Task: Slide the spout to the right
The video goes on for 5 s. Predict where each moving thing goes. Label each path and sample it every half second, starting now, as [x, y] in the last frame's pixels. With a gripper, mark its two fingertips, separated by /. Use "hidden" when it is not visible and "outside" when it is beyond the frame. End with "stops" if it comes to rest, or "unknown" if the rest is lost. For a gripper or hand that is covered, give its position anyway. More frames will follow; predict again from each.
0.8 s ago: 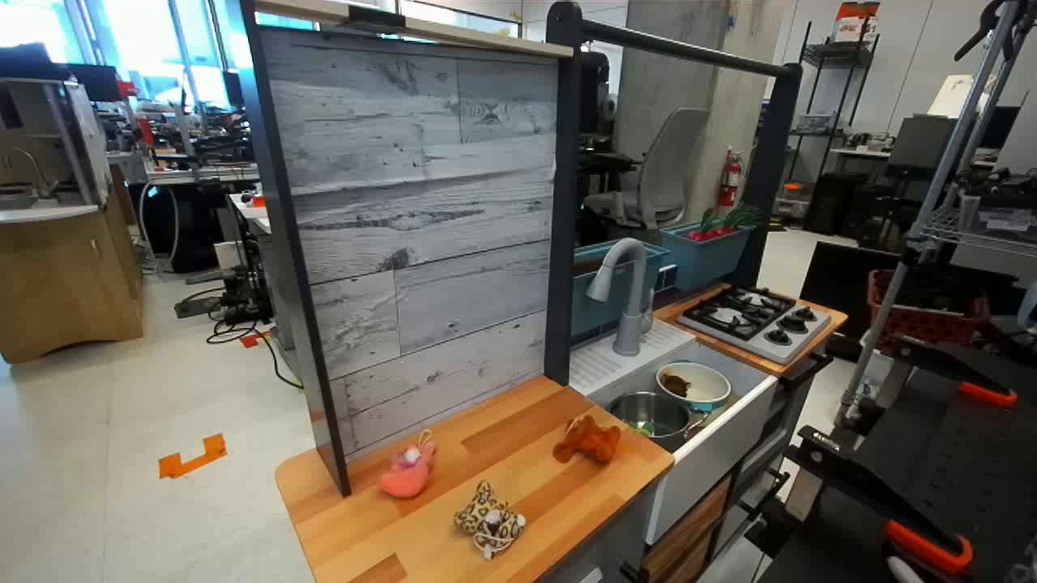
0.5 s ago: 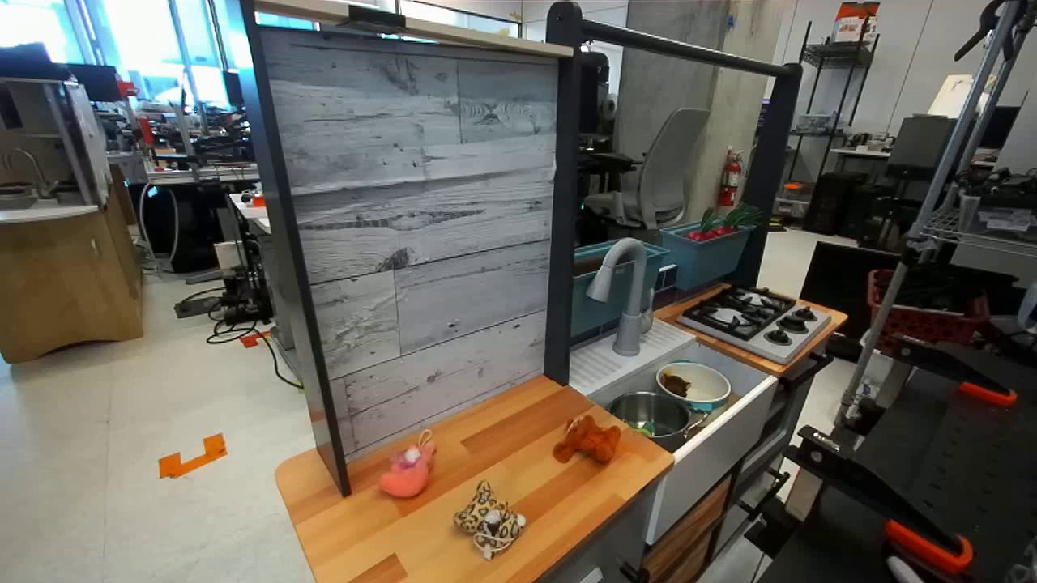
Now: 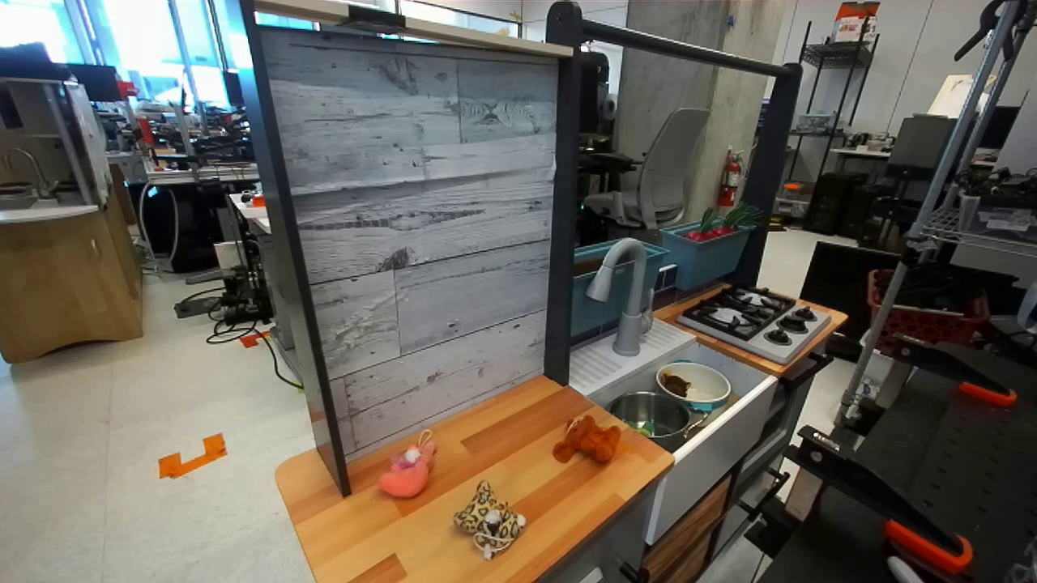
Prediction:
gripper: outside outside outside outside [876, 83]/[845, 85] [831, 195]/[791, 207] [773, 267]/[729, 286] [713, 309]/[670, 328] [651, 311]/[606, 324] [622, 305]/[576, 314] [627, 303]/[579, 313]

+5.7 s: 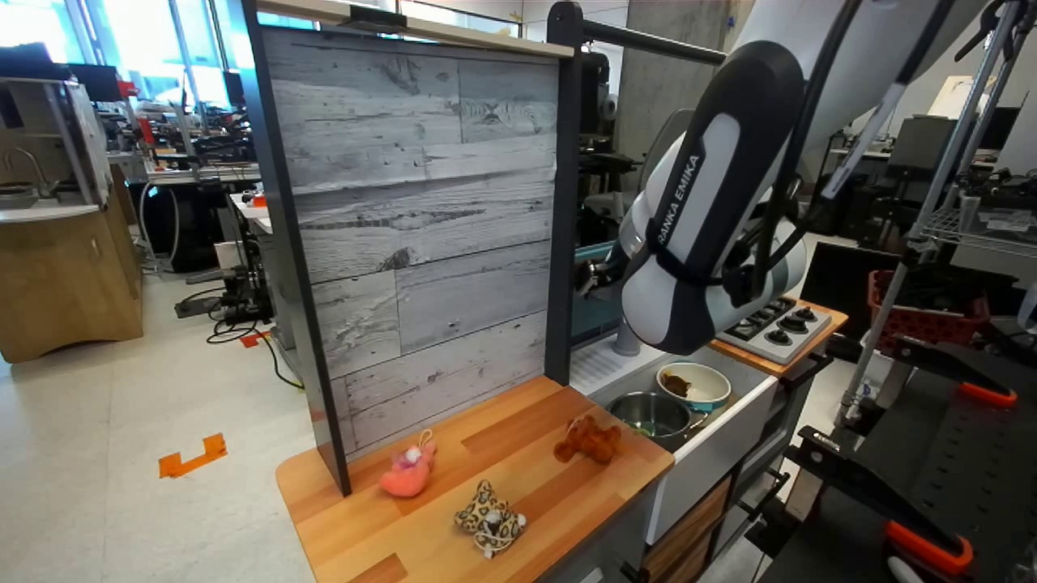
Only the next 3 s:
gray toy faucet spout: [625, 293] [625, 293] [627, 294] [628, 295] [638, 296] [646, 295] [648, 295]
gripper: [635, 284]/[586, 292] [633, 278]/[585, 288] [635, 277]/[587, 289] [644, 280]/[594, 290] [662, 286]/[611, 295] [758, 291]/[701, 302] [885, 263]/[825, 278]

